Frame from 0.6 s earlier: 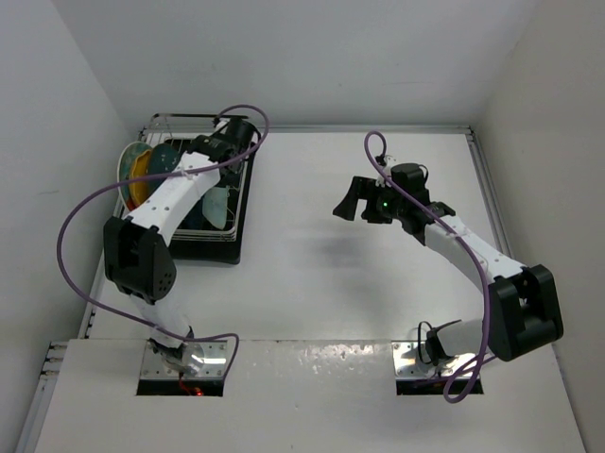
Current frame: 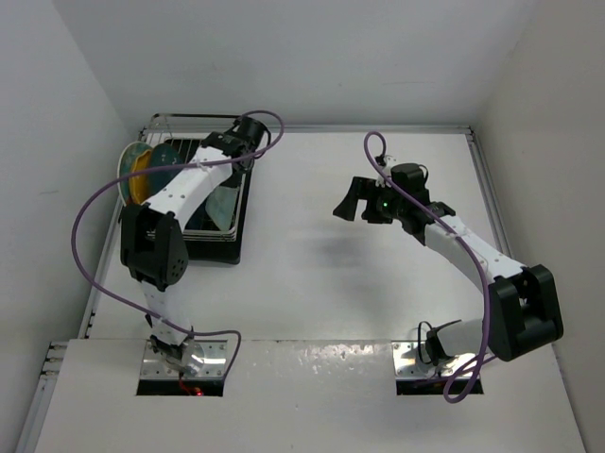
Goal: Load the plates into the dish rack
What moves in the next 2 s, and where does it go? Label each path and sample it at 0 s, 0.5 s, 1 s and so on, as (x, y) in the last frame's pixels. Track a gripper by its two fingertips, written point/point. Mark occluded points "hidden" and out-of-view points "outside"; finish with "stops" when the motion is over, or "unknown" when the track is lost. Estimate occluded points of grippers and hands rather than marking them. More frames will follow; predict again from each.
robot's left gripper: (211, 179)/(221, 183) (182, 141)/(215, 149) (142, 227)/(179, 234) (178, 248)/(210, 266) (187, 246)/(217, 266)
robot's right gripper: (335, 211)/(360, 214) (339, 212)/(364, 215) (370, 219)/(395, 225) (375, 243)/(401, 249) (380, 263)/(406, 271)

